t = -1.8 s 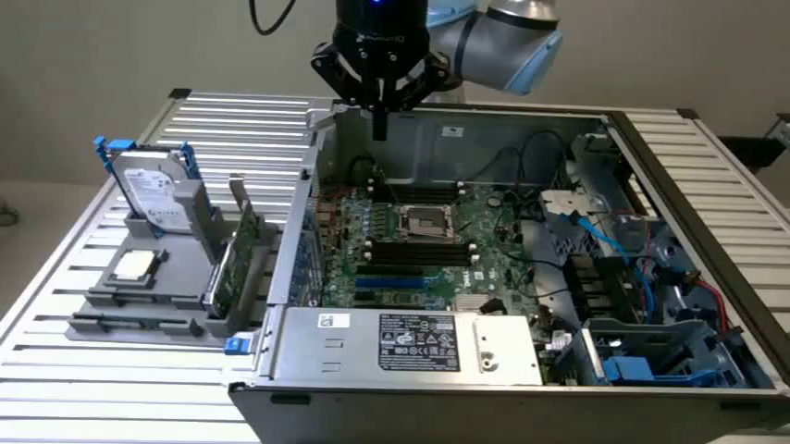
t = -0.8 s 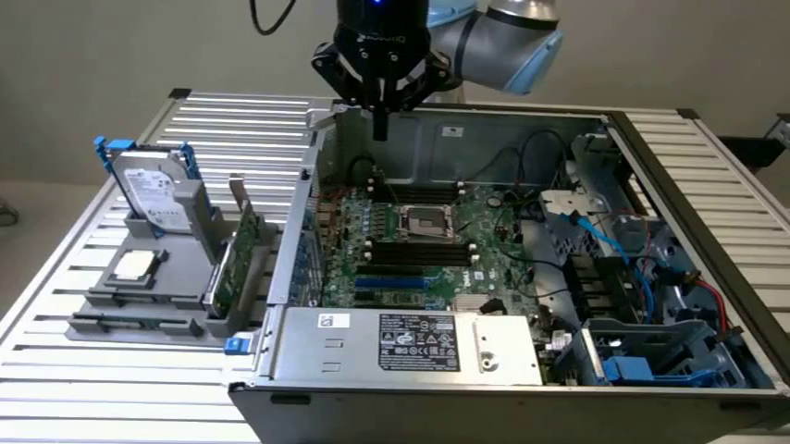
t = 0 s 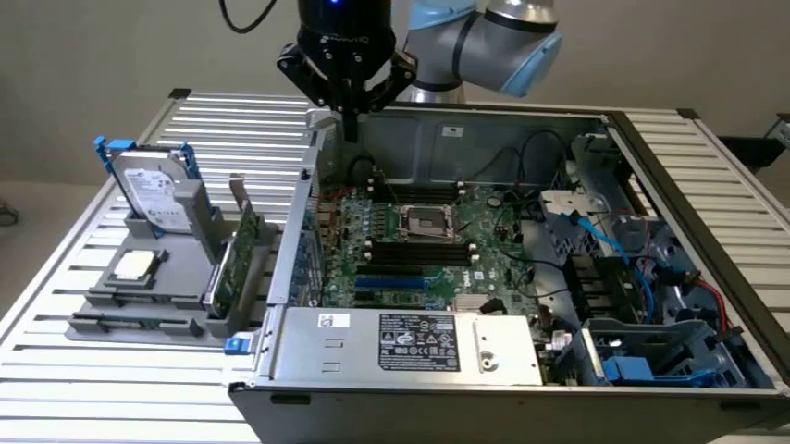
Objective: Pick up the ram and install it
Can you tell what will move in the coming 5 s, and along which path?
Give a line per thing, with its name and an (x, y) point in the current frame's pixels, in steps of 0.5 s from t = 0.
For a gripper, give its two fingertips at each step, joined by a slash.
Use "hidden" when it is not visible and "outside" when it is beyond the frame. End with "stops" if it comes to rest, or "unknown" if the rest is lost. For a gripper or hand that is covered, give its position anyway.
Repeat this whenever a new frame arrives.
gripper: (353, 135)/(352, 135) (332, 137)/(331, 137) (310, 142)/(310, 142) (292, 150)/(291, 150) (269, 157)/(268, 157) (245, 163)/(244, 163) (222, 167)/(221, 167) (197, 171)/(197, 171) (173, 175)/(173, 175) (148, 180)/(148, 180) (123, 186)/(123, 186)

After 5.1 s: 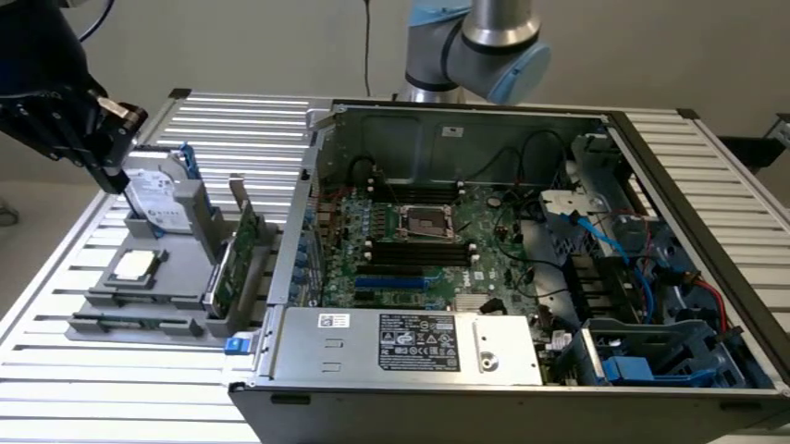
gripper: (119, 188)/(118, 188) (103, 195)/(103, 195) (96, 199)/(95, 199) (96, 199)/(95, 199) (96, 199)/(95, 199) (96, 199)/(95, 199) (94, 200)/(93, 200) (94, 202)/(93, 202) (94, 204)/(93, 204) stops

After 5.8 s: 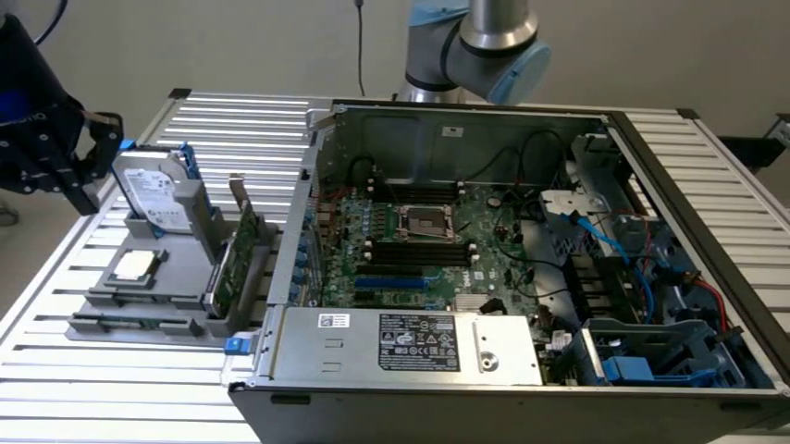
gripper: (91, 209)/(90, 209) (89, 209)/(88, 210) (88, 210)/(87, 211) (87, 212)/(86, 212) (86, 213)/(85, 213) (86, 215)/(85, 216) (87, 218)/(86, 218) (88, 220)/(87, 221) (88, 223)/(88, 224) (90, 226)/(89, 226) (92, 229)/(91, 229)

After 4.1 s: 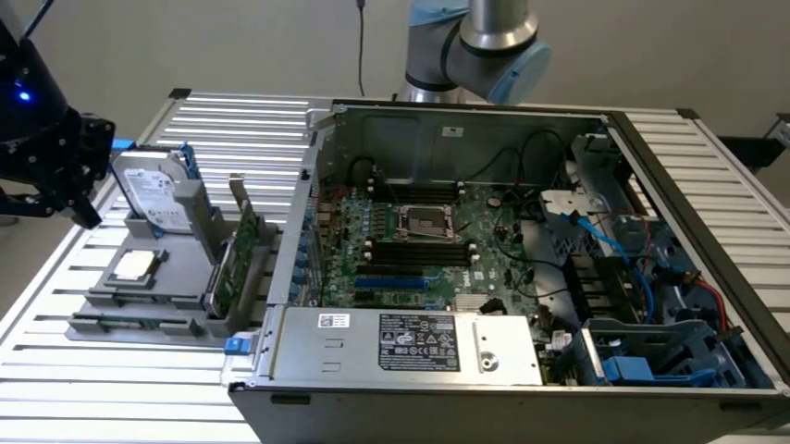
gripper: (89, 224)/(88, 224) (90, 226)/(89, 227) (92, 229)/(92, 230) (94, 232)/(94, 232) (97, 234)/(97, 234) (101, 236)/(101, 236) (101, 236)/(101, 237) (105, 229)/(97, 245) (108, 234)/(97, 254) (107, 247)/(96, 269) (109, 256)/(99, 277)

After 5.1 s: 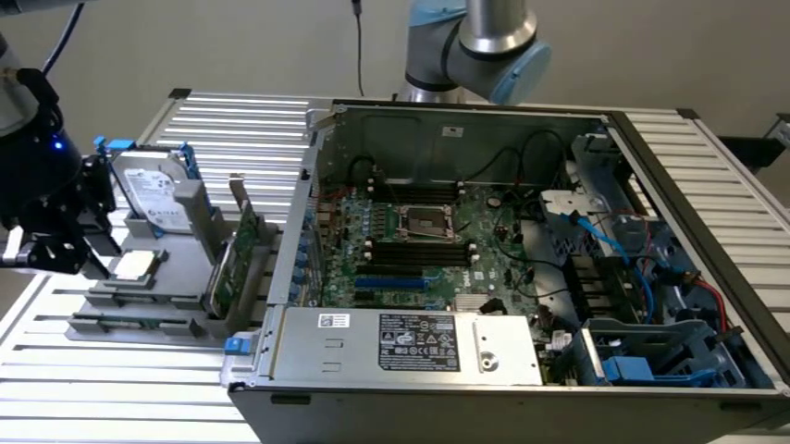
gripper: (110, 257)/(99, 279) (114, 264)/(103, 286) (119, 270)/(108, 291) (124, 275)/(113, 296) (128, 281)/(116, 302) (131, 288)/(119, 309) (134, 294)/(122, 315) (137, 300)/(125, 321) (140, 304)/(129, 325) (143, 308)/(132, 329) (146, 312)/(135, 333)

